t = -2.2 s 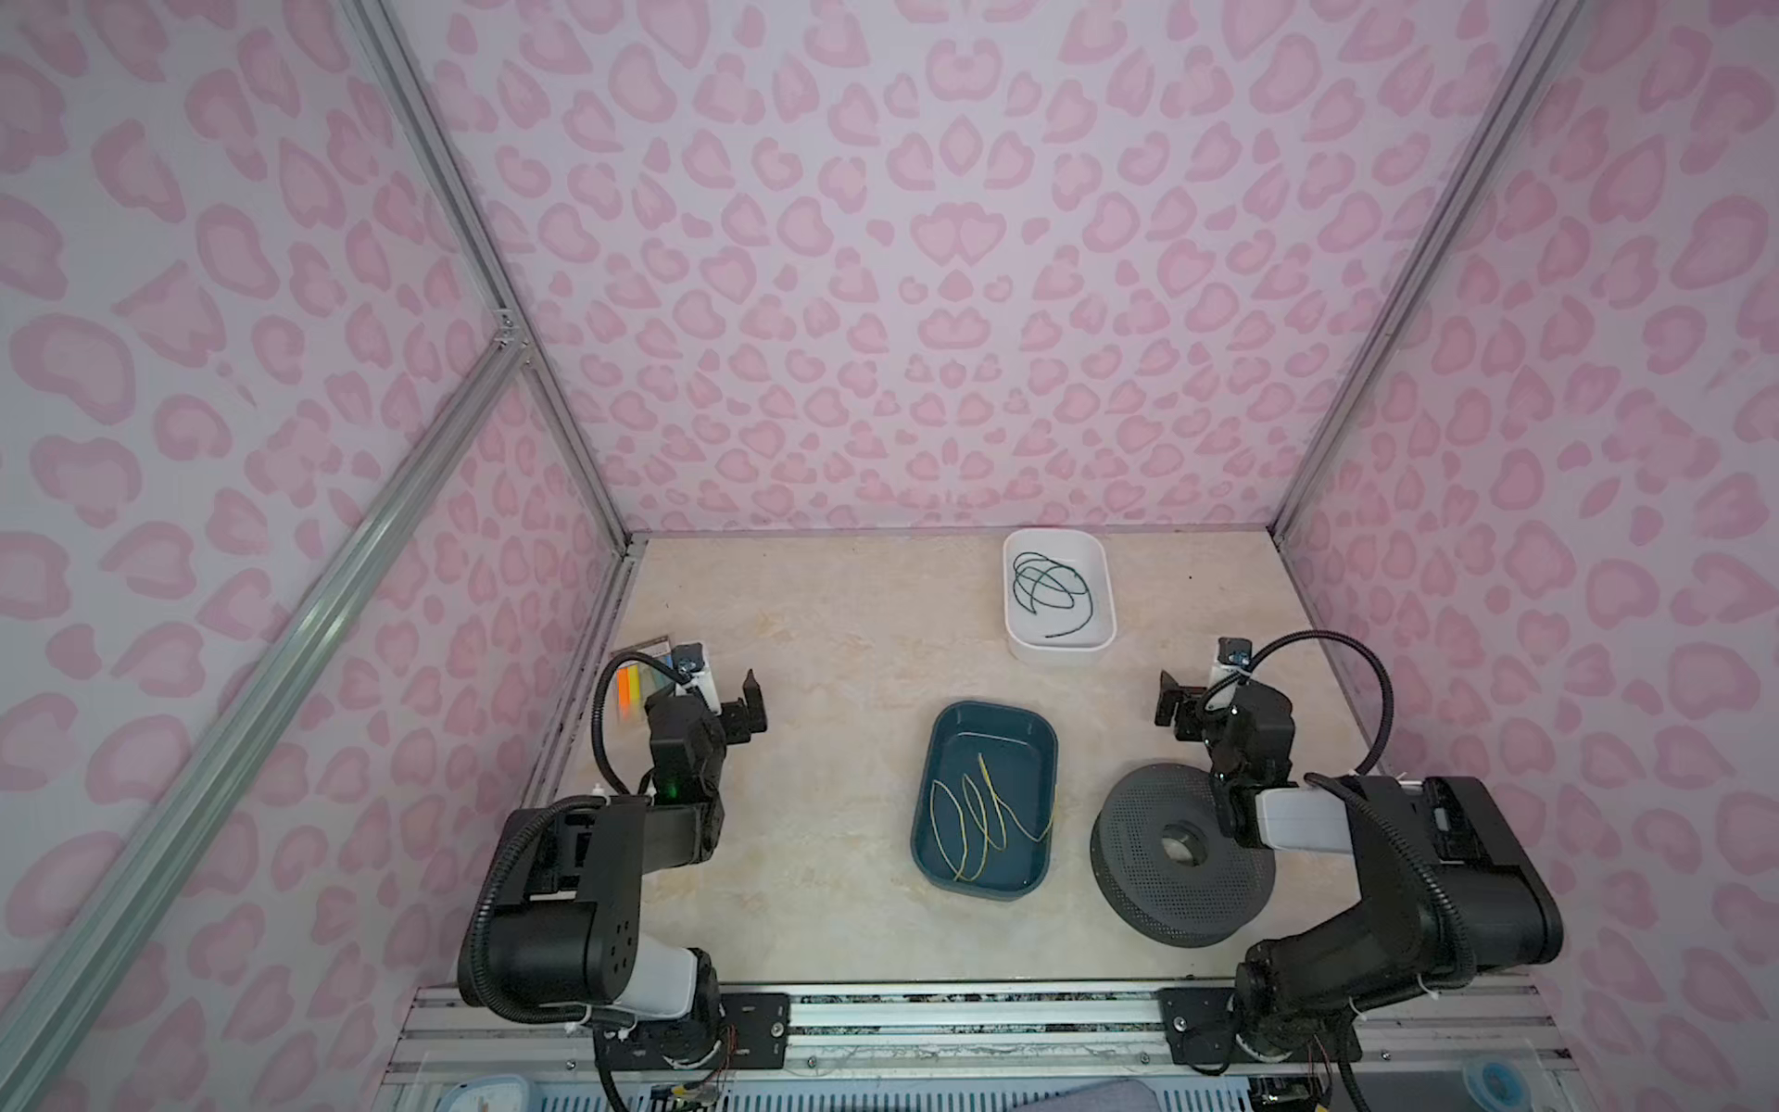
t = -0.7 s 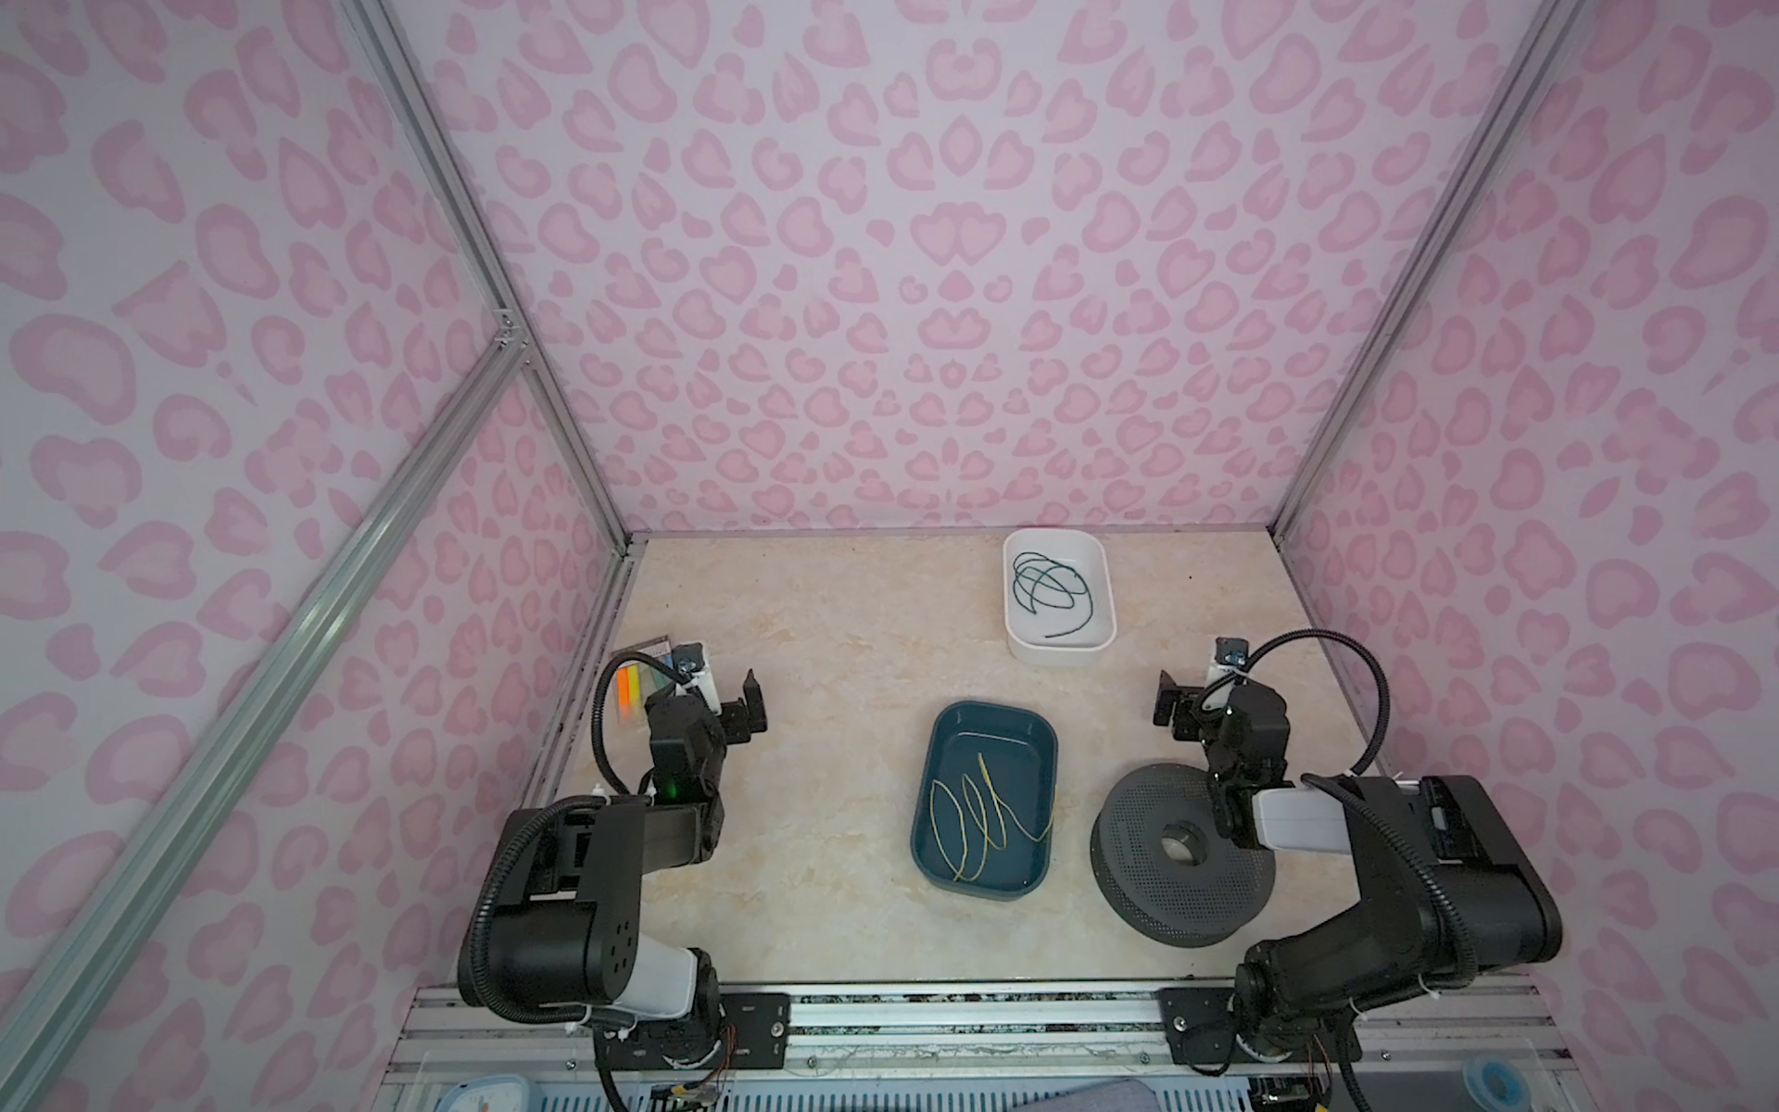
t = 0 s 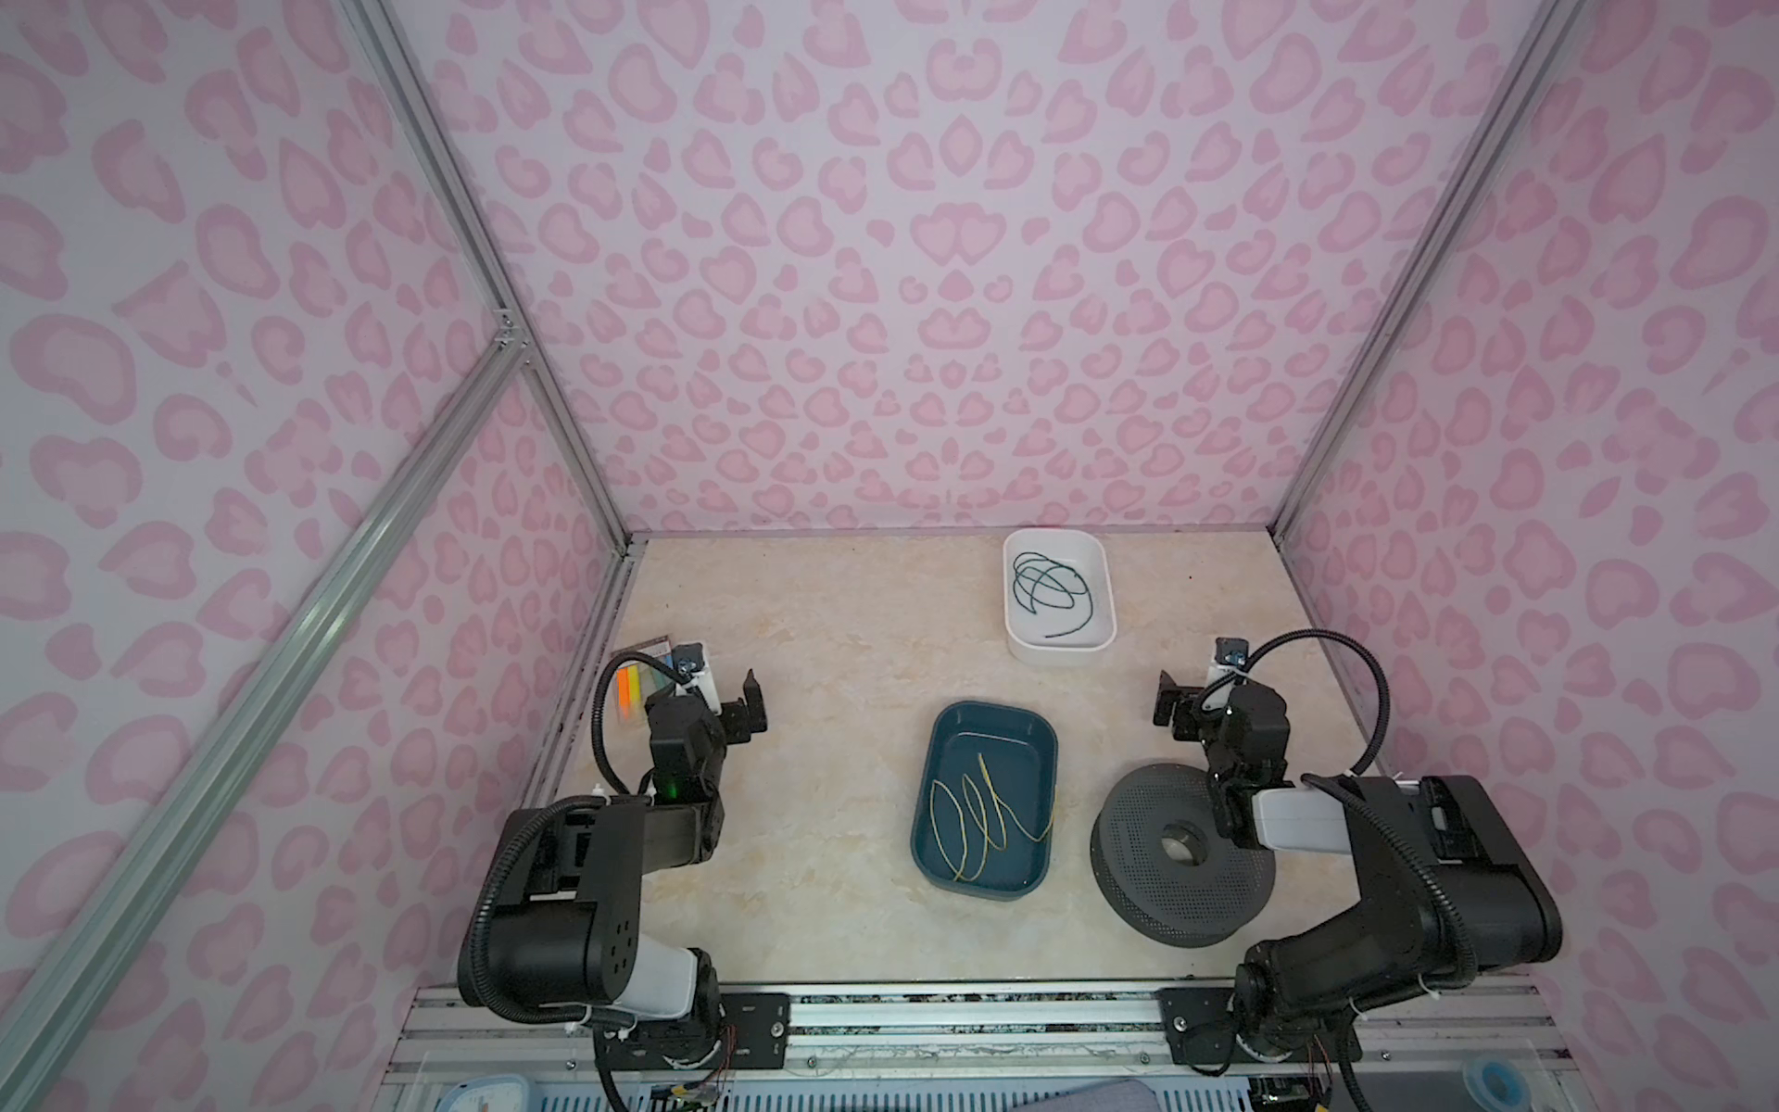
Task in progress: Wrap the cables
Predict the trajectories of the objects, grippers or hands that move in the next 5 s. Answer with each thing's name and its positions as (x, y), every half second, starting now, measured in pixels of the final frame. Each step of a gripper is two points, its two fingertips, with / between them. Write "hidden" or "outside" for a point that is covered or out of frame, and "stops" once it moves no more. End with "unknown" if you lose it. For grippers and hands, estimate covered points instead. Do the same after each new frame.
robot's left gripper: (682, 682)/(750, 675) (682, 682)/(750, 675) (682, 682)/(750, 675) (682, 682)/(750, 675) (668, 613)/(741, 607) (668, 650)/(721, 614) (743, 695)/(779, 663) (824, 704)/(864, 685) stops
robot's right gripper: (1164, 676)/(1234, 679) (1163, 676)/(1234, 679) (1164, 676)/(1235, 679) (1164, 676)/(1235, 679) (1166, 587)/(1244, 593) (1118, 665)/(1170, 679) (1097, 674)/(1133, 676) (1069, 748)/(1089, 747) (1055, 769)/(1071, 770) (1048, 769)/(1060, 770) (1044, 762)/(1048, 762)

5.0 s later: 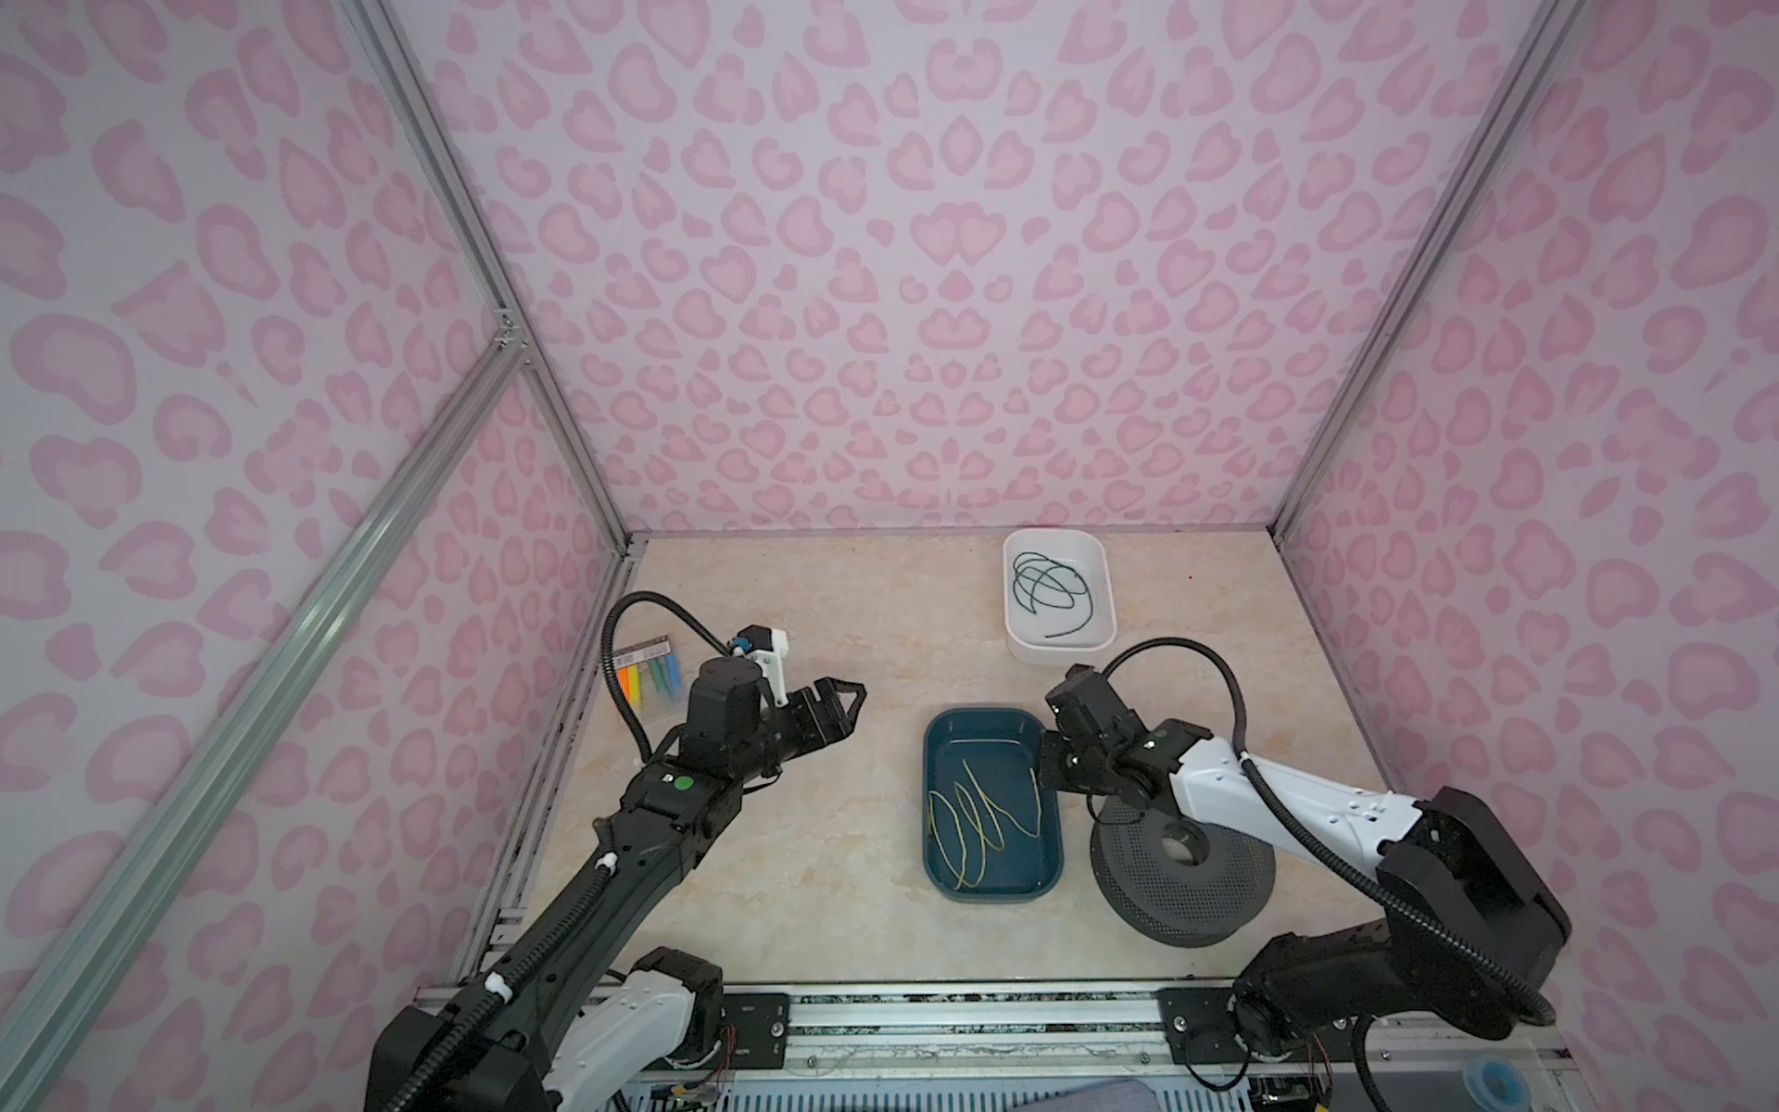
teal plastic tray: (992, 803) (948, 728) (912, 634) (931, 617) (938, 611) (937, 614) (939, 609) (942, 598) stops
yellow cable: (976, 823) (937, 751) (901, 651) (923, 632) (931, 621) (931, 622) (934, 614) (939, 603) stops
robot's left gripper: (819, 708)/(863, 690) (803, 703)/(850, 686) (791, 714)/(842, 698) (801, 724)/(851, 707) (814, 728)/(863, 711) (856, 733)/(890, 724) (936, 683)/(962, 677) (959, 653)/(984, 646) (942, 664)/(971, 658) (861, 657)/(908, 655) (888, 664)/(939, 666)
robot's right gripper: (1044, 762)/(1048, 762) (1002, 686)/(1005, 687) (966, 596)/(969, 597) (977, 584)/(980, 584) (978, 570)/(993, 573) (999, 528)/(1024, 533) (1080, 613)/(1108, 619) (1136, 659)/(1167, 668) (1153, 713)/(1189, 722) (1172, 731)/(1216, 741) (1157, 757)/(1198, 766)

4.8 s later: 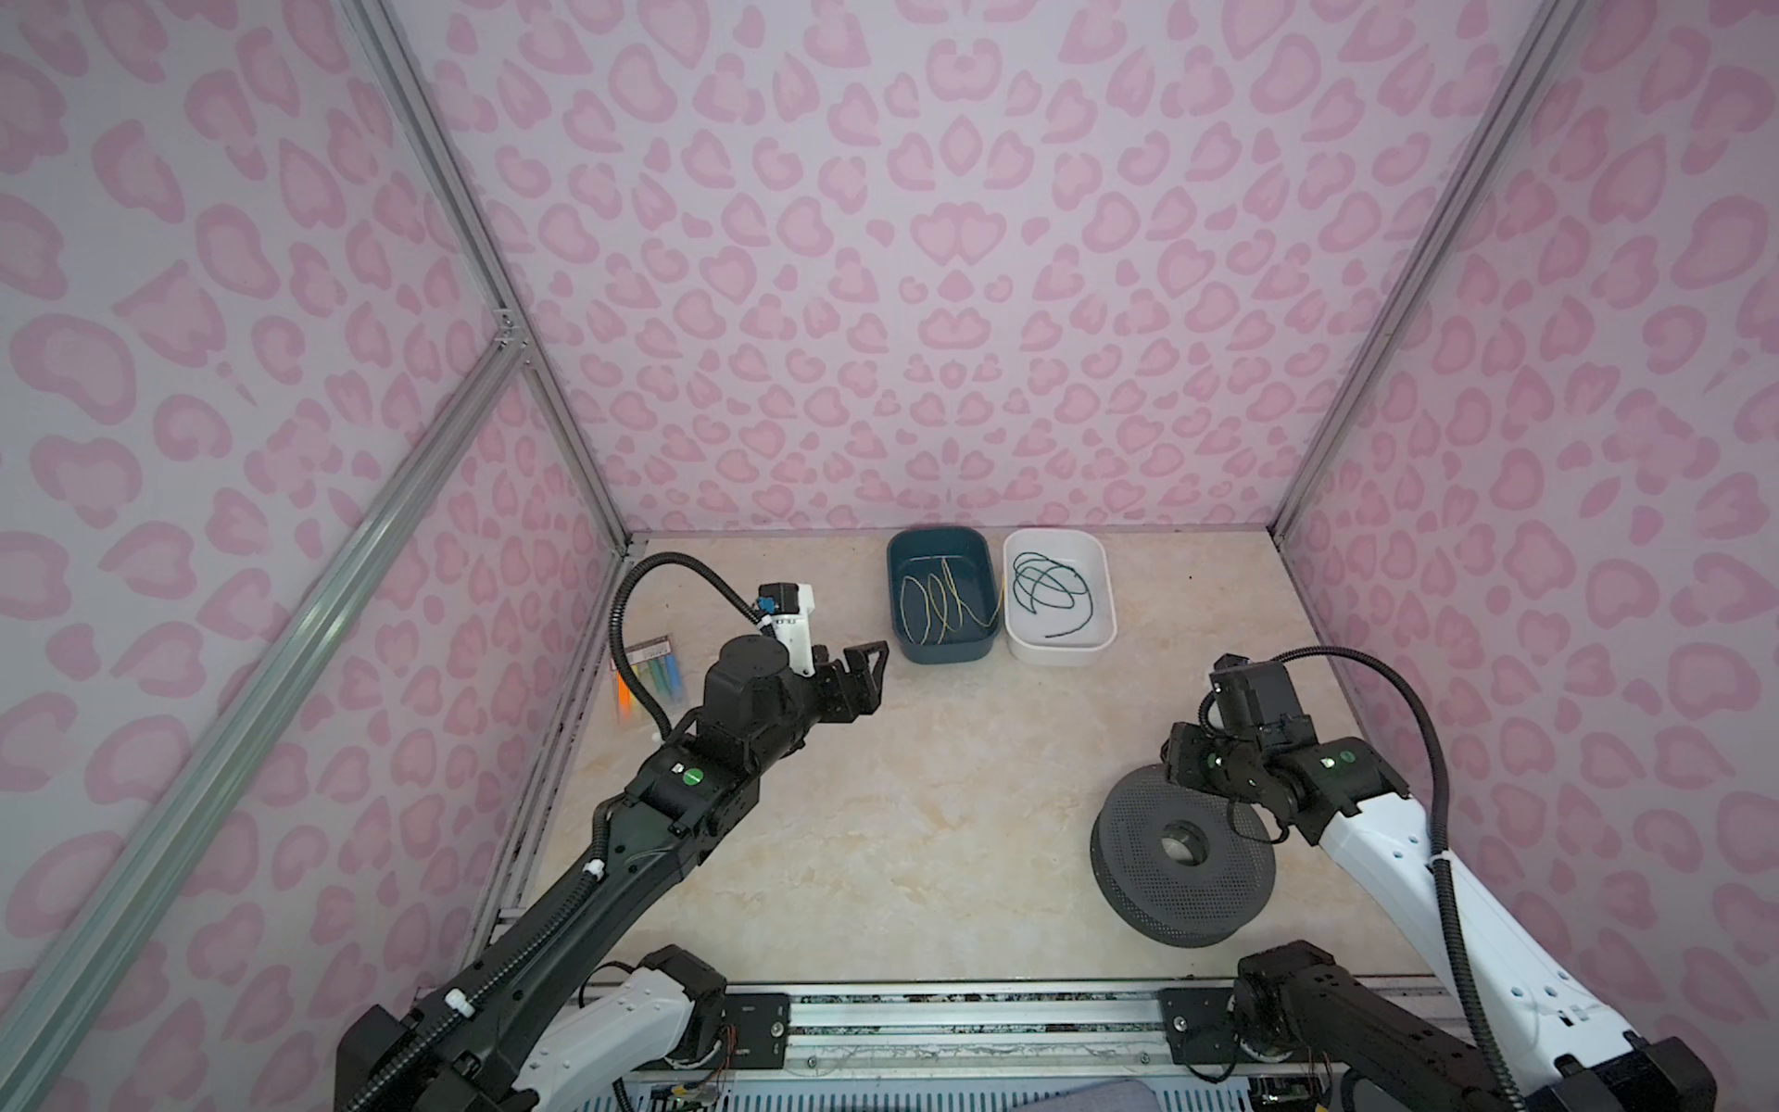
dark grey spool: (1181, 853) (1181, 853) (1181, 853) (1181, 853) (1099, 816) (1013, 771) (998, 764) stops
robot's left gripper: (829, 650)/(885, 648) (932, 663)/(982, 661) (919, 687)/(970, 686) (887, 687)/(941, 683) (884, 693)/(937, 689) (827, 712)/(885, 705) (813, 715)/(873, 708) (784, 708)/(843, 697) (747, 734)/(800, 709) (720, 743)/(775, 702) (773, 710)/(835, 688)
robot's right gripper: (1163, 752)/(1205, 761) (1161, 762)/(1208, 772) (1139, 806)/(1187, 818) (1126, 824)/(1174, 837) (1054, 794)/(1094, 805) (944, 746)/(980, 749) (949, 719)/(987, 717) (1014, 683)/(1057, 677) (1012, 646)/(1047, 643) (997, 607)/(1020, 607) (997, 578)/(1014, 578)

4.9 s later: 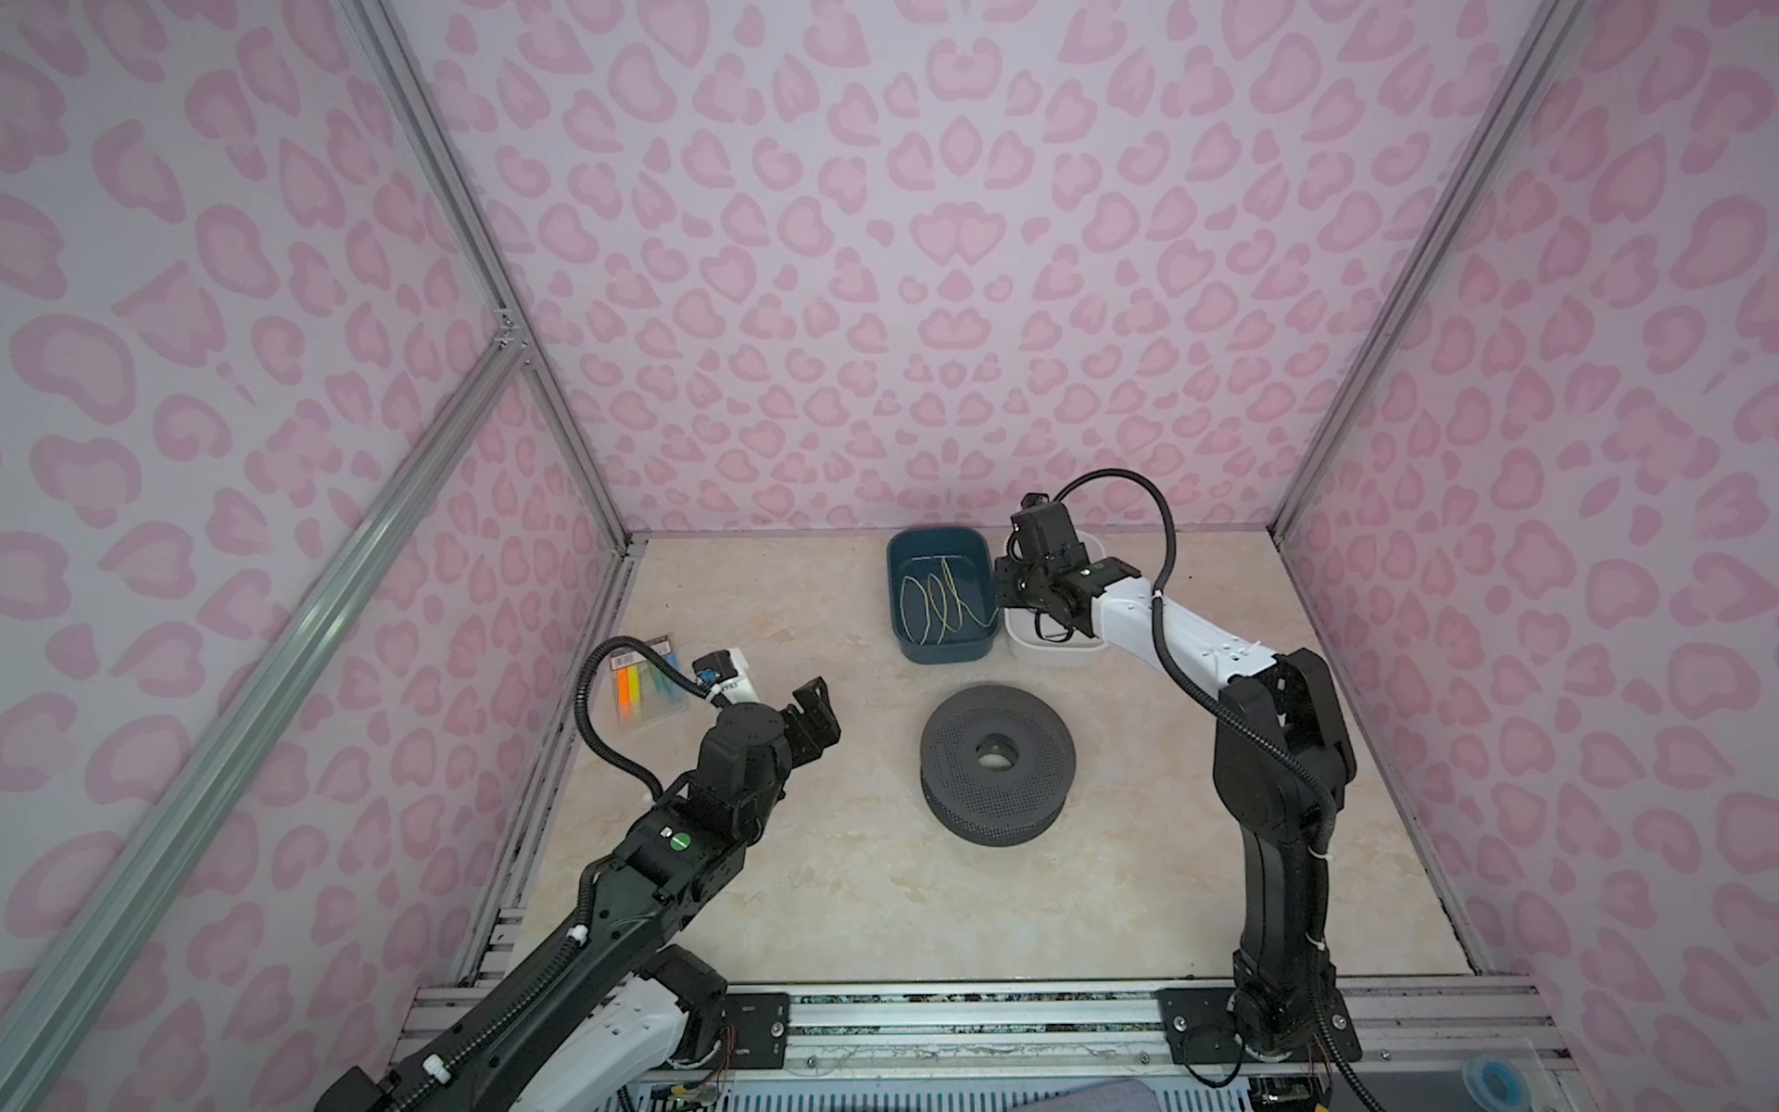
yellow cable: (939, 598) (939, 598) (937, 595) (932, 575) (938, 603) (961, 637) (970, 650) (967, 642) (950, 616) (937, 605) (932, 615)
robot's left gripper: (760, 708)/(821, 682) (796, 703)/(861, 682) (811, 688)/(876, 671) (800, 651)/(871, 640) (818, 623)/(879, 619) (894, 633)/(943, 630) (926, 650)/(946, 647) (929, 632)/(930, 632) (887, 593)/(888, 593) (872, 591)/(873, 590) (883, 604)/(884, 603)
robot's right gripper: (999, 579)/(1017, 579) (990, 572)/(1008, 573) (991, 571)/(992, 571) (985, 534)/(987, 533) (1001, 557)/(1003, 557) (1026, 625)/(1028, 624) (1039, 633)/(1041, 633) (1033, 645)/(1056, 641) (1049, 624)/(1089, 615) (958, 644)/(974, 636) (912, 569)/(938, 570)

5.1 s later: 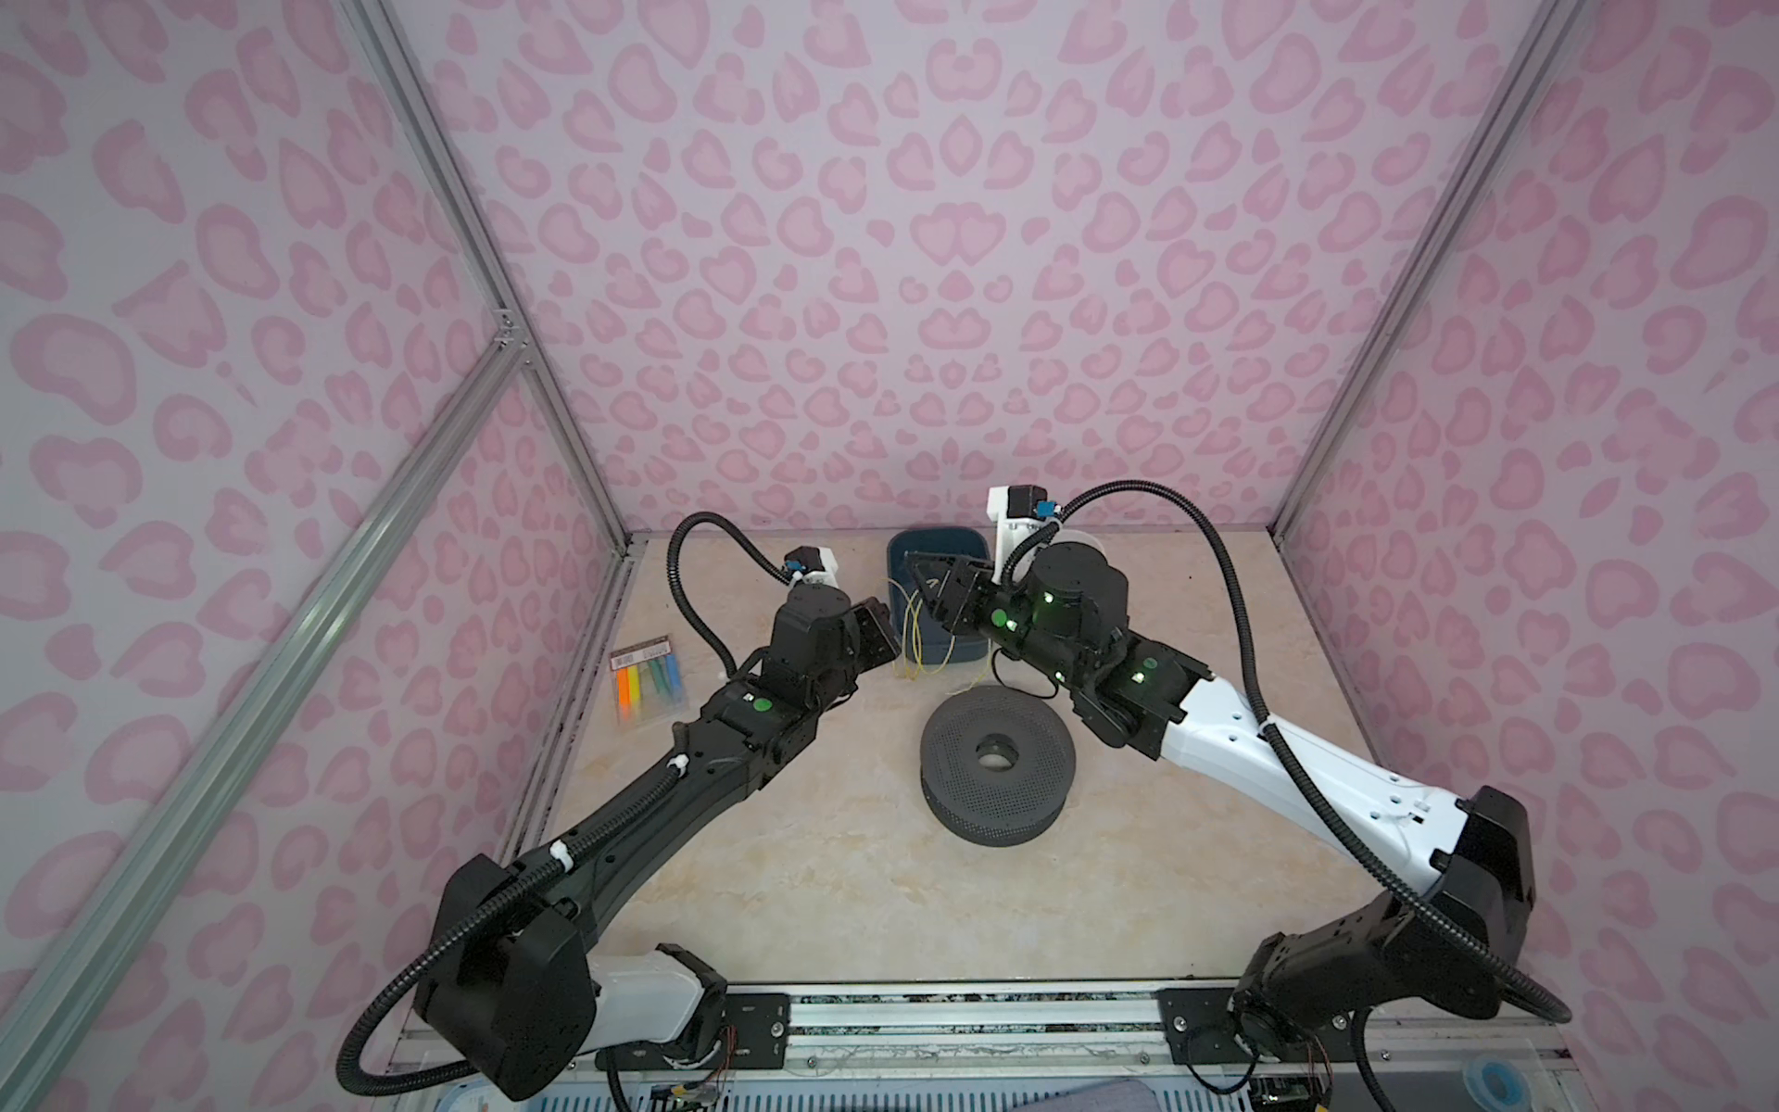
yellow cable: (931, 617) (931, 620) (959, 653) (967, 659) (969, 662) (967, 662) (965, 662) (1018, 626) (1058, 598) (1084, 569) (1089, 571)
robot's left gripper: (884, 608)/(885, 608) (884, 616)/(885, 615) (880, 613)/(881, 612) (879, 613)/(881, 613) (887, 621)/(889, 620) (888, 622)/(889, 621) (898, 627)/(899, 627) (902, 645)/(904, 645) (943, 692)/(944, 693) (968, 727)/(969, 728) (986, 733)/(987, 734)
robot's right gripper: (908, 559)/(933, 562) (889, 561)/(906, 571) (890, 618)/(909, 626) (911, 637)/(931, 643) (904, 628)/(922, 629) (922, 643)/(939, 643) (929, 643)/(936, 644) (1025, 580)/(1027, 580) (1131, 517)/(1132, 518) (1152, 486)/(1153, 487) (1146, 477)/(1146, 478)

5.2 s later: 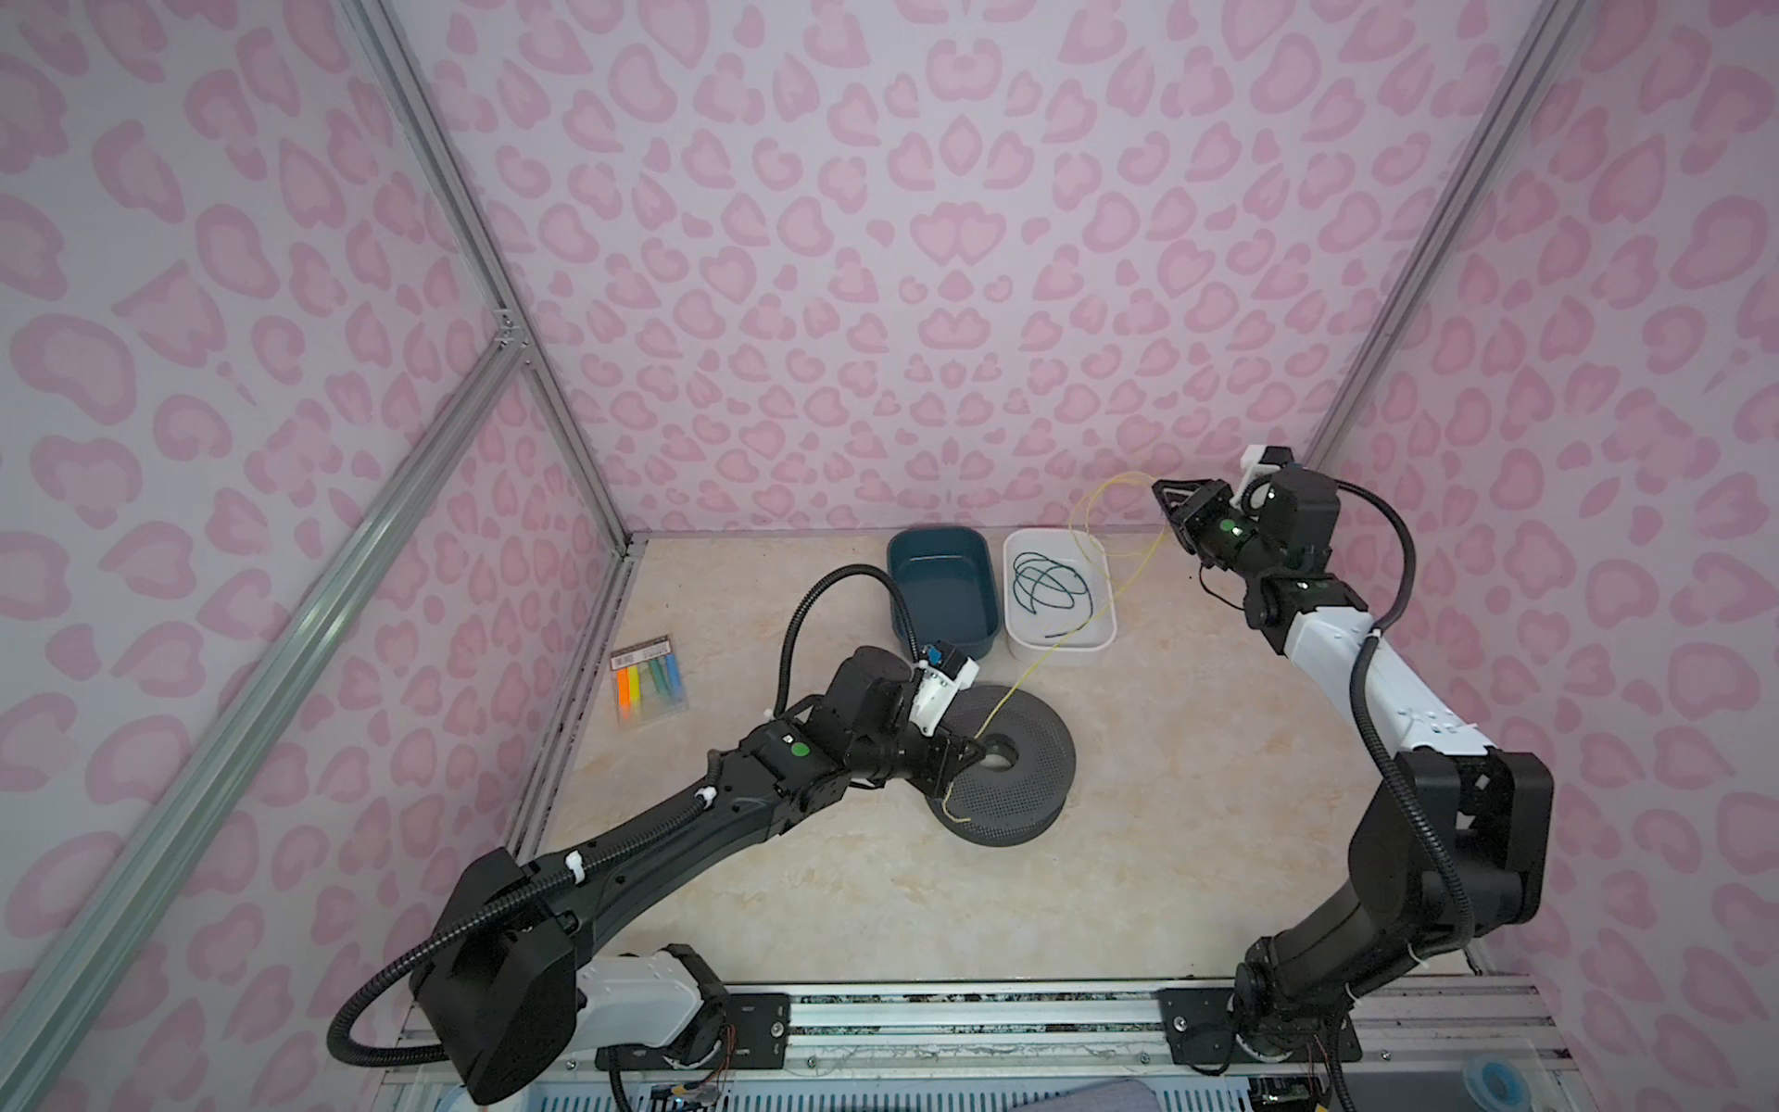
yellow cable: (1087, 581) (1165, 801) (1147, 707) (1123, 688) (1110, 655) (1105, 620) (1107, 588) (1097, 594) (1087, 602) (1076, 612) (1070, 617)
robot's left gripper: (984, 751)/(985, 752) (1025, 730)/(1026, 731) (1033, 688)/(1034, 689) (1037, 697)/(1038, 698) (980, 718)/(1018, 749) (891, 686)/(930, 687) (971, 697)/(991, 690) (966, 696)/(967, 695) (909, 666)/(910, 665) (840, 653)/(876, 634) (977, 675)/(1016, 702)
robot's right gripper: (1156, 484)/(1162, 495) (1223, 543)/(1238, 564) (1088, 630)/(1106, 653) (1040, 644)/(1043, 652) (1056, 632)/(1056, 634) (1060, 631)/(1061, 632) (1029, 635)/(1030, 635) (1034, 644)/(1035, 644) (1054, 658)/(1055, 659) (1068, 632)/(1069, 633) (1050, 638)/(1051, 639)

